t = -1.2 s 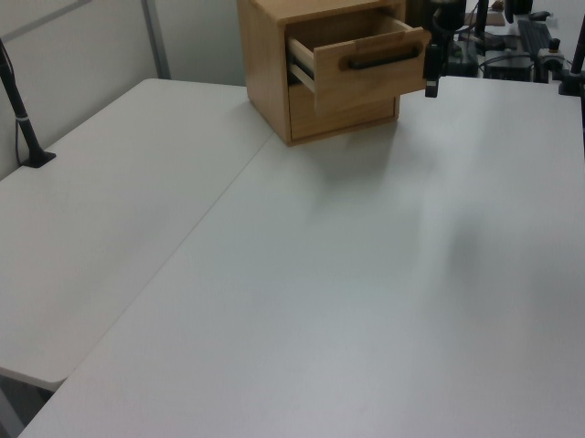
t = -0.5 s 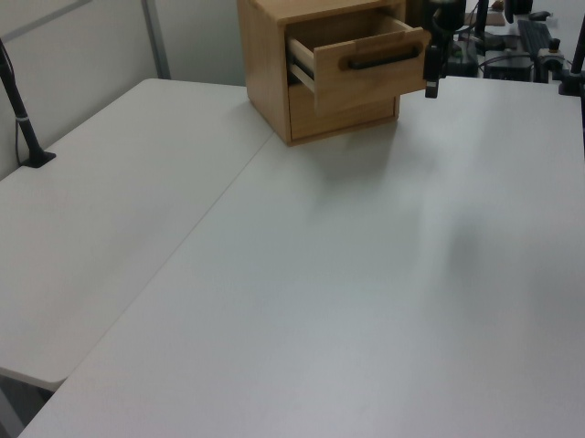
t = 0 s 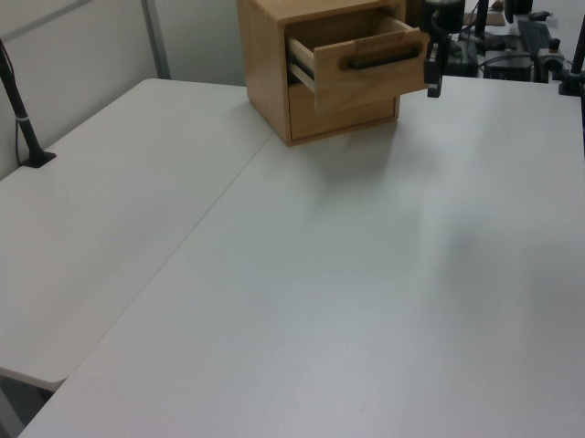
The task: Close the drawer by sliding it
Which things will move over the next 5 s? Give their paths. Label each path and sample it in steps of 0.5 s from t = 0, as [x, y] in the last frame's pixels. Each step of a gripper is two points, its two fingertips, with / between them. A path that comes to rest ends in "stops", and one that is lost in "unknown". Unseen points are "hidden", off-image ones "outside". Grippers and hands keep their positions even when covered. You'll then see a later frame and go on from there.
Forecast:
wooden drawer with black handle: [365, 62] [365, 62] [365, 62] [363, 61] [356, 56] [348, 49] [343, 46] stops
gripper: [434, 95]/[433, 98] [431, 101]/[430, 102] [401, 98]/[400, 98] [379, 88]/[378, 88] [365, 73]/[363, 73] [353, 57]/[352, 57] [348, 51]/[347, 51] [343, 55]/[342, 55] [345, 89]/[344, 89] [410, 89]/[409, 89] [438, 77]/[436, 85]

